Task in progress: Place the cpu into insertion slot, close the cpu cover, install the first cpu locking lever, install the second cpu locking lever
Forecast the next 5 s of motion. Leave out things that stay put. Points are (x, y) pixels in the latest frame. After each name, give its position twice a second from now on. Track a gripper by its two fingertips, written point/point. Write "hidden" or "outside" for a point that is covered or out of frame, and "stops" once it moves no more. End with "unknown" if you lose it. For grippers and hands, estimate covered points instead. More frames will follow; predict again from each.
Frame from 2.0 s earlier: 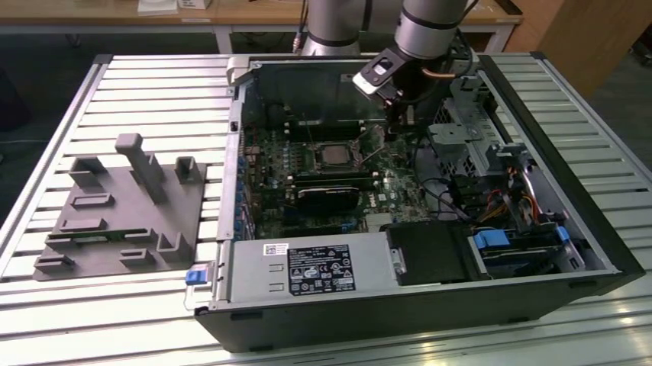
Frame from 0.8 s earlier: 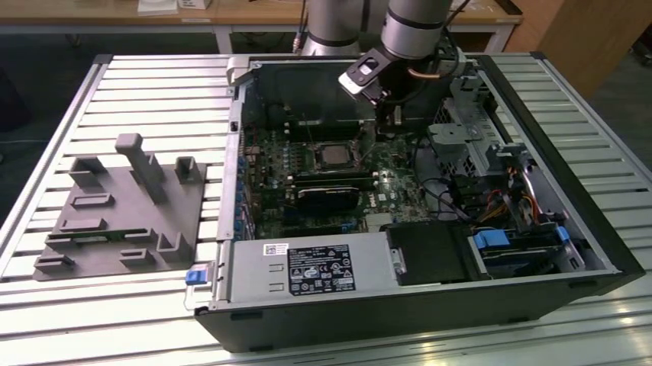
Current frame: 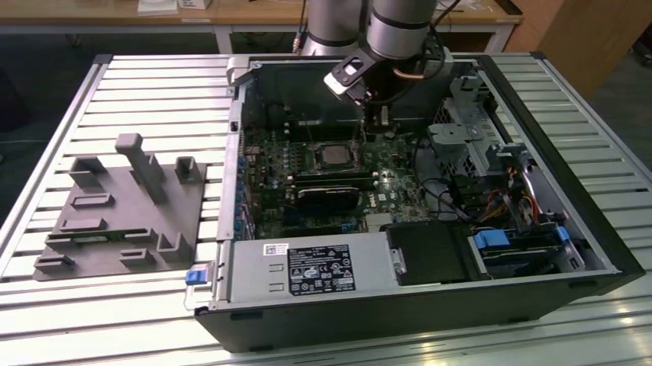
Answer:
metal CPU locking lever: (361, 153) (358, 153) (356, 154) (355, 154) (351, 155) (348, 156) stops
gripper: (367, 147)/(367, 146) (360, 147)/(360, 147) (357, 147)/(357, 147) (355, 148)/(355, 147) (350, 149)/(350, 149) (344, 151)/(344, 151) (339, 154)/(339, 153) stops

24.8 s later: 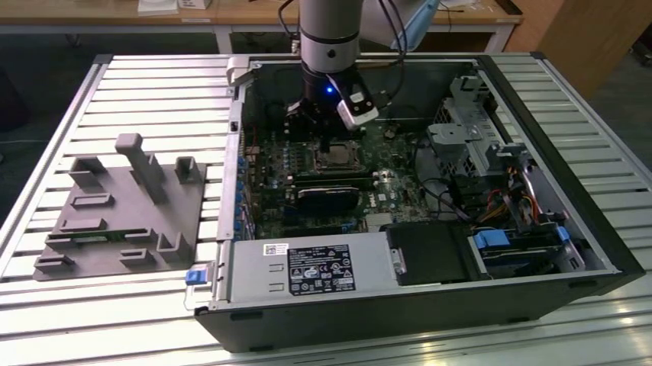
gripper: (325, 155)/(325, 155) (325, 154)/(325, 154) (329, 154)/(329, 154) (337, 154)/(336, 154) (338, 153)/(338, 153) (339, 150)/(338, 150) stops

